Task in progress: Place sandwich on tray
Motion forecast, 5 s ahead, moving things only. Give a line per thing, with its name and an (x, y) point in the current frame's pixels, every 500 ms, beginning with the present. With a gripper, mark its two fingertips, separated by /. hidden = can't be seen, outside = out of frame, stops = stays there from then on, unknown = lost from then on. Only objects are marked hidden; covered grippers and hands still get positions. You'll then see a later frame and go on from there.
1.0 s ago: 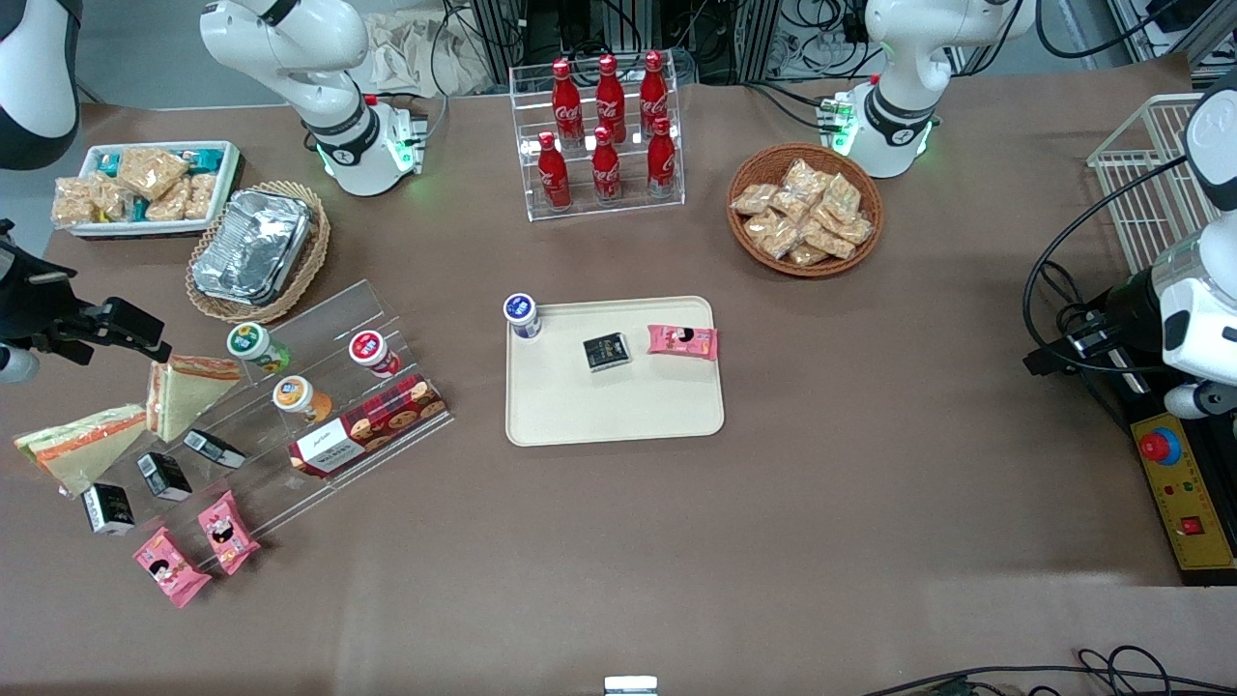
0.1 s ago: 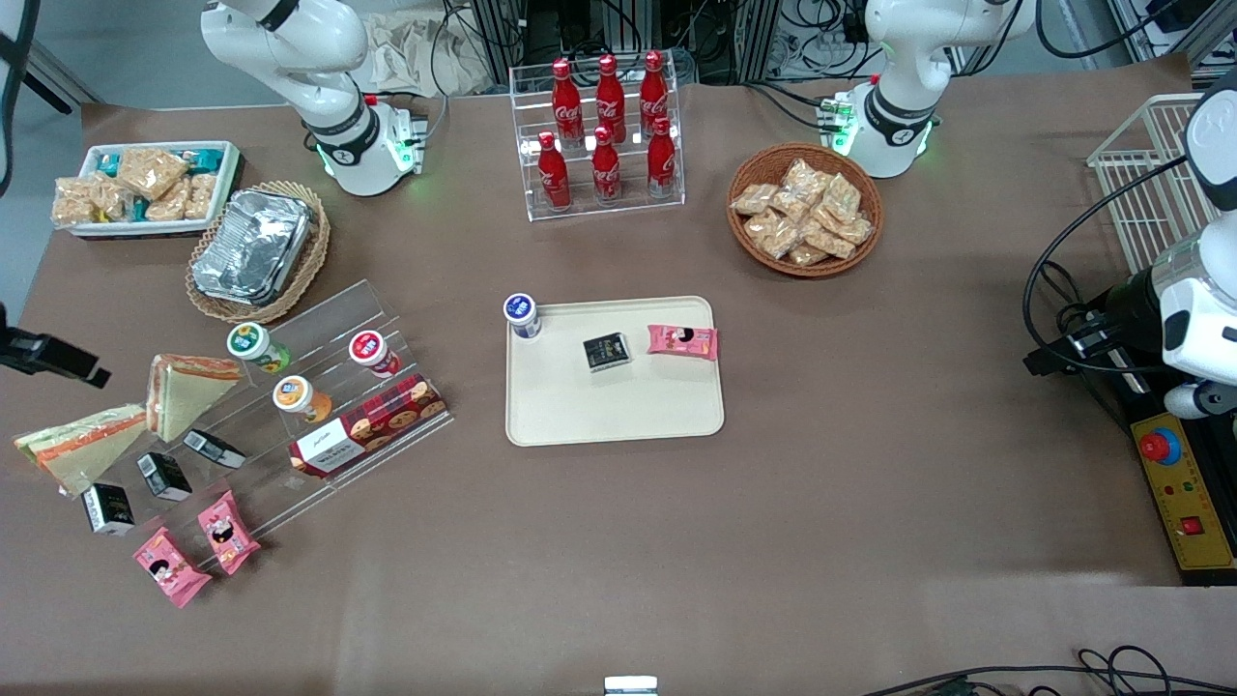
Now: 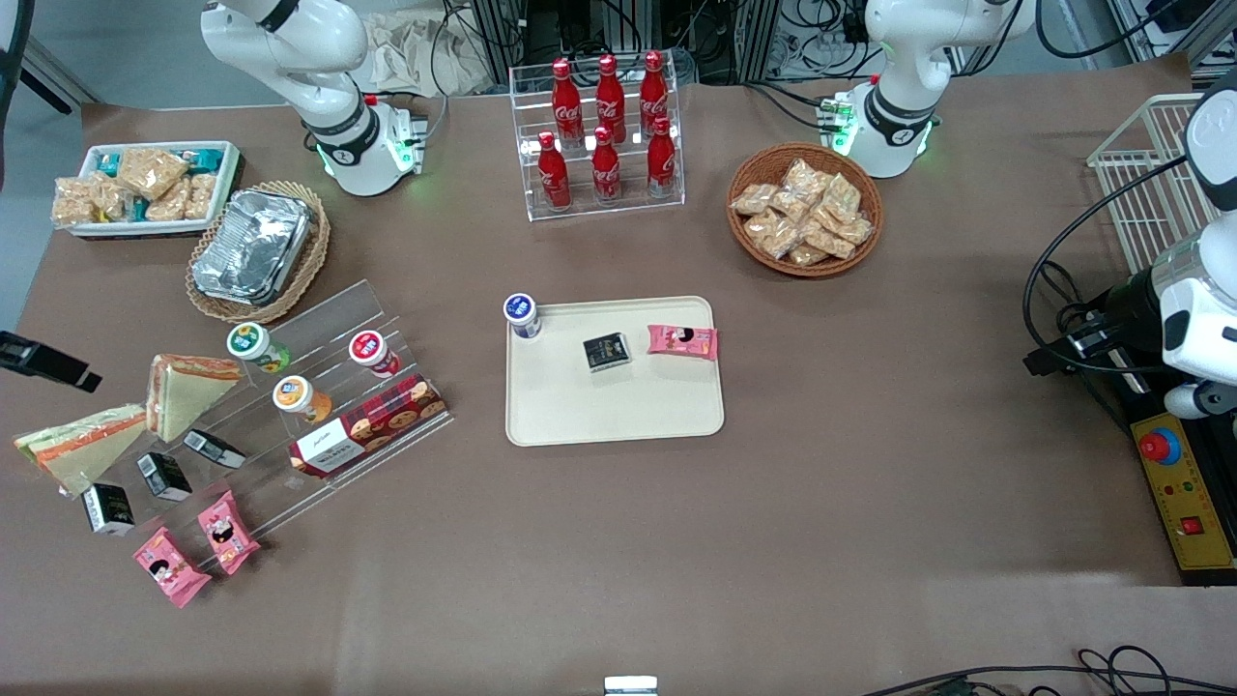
wrapped triangular sandwich: (83, 447) (83, 447) (83, 447) (83, 447) (83, 447) (83, 446) (81, 438) (64, 401) (207, 385) (350, 369) (504, 367)
gripper: (37, 367)/(95, 385) (20, 363)/(53, 406) outside/(18, 441) (17, 429)/(33, 476) (36, 440)/(49, 487) (58, 444)/(73, 481) (66, 446)/(76, 463) (25, 411)/(32, 421) (86, 389)/(93, 401) (299, 379)/(304, 394) (485, 377)/(489, 391)

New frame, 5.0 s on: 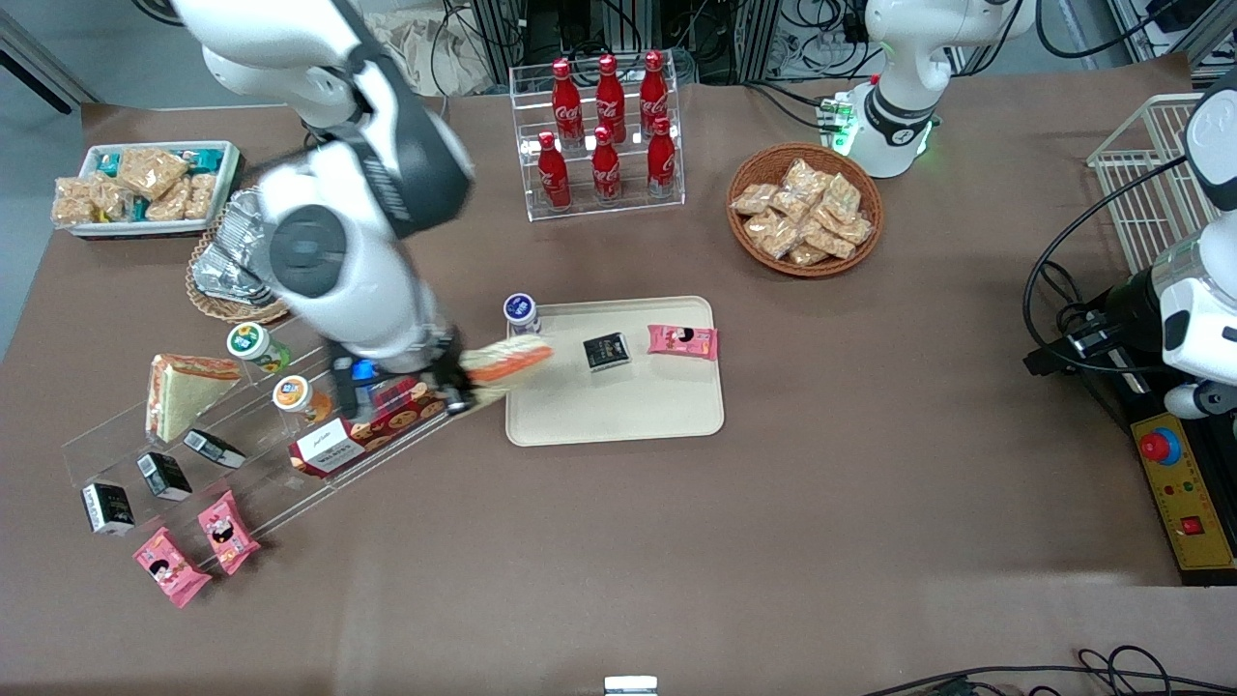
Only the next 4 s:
wrapped triangular sandwich: (499, 365) (574, 384) (603, 393) (606, 398) (601, 407) stops
gripper: (474, 376)/(478, 391) (562, 387)/(564, 400) (585, 388)/(586, 400) (589, 392)/(590, 403) (581, 398)/(582, 419) (565, 392)/(568, 442) (551, 358)/(571, 409) (445, 349)/(494, 387) (238, 342)/(299, 352)

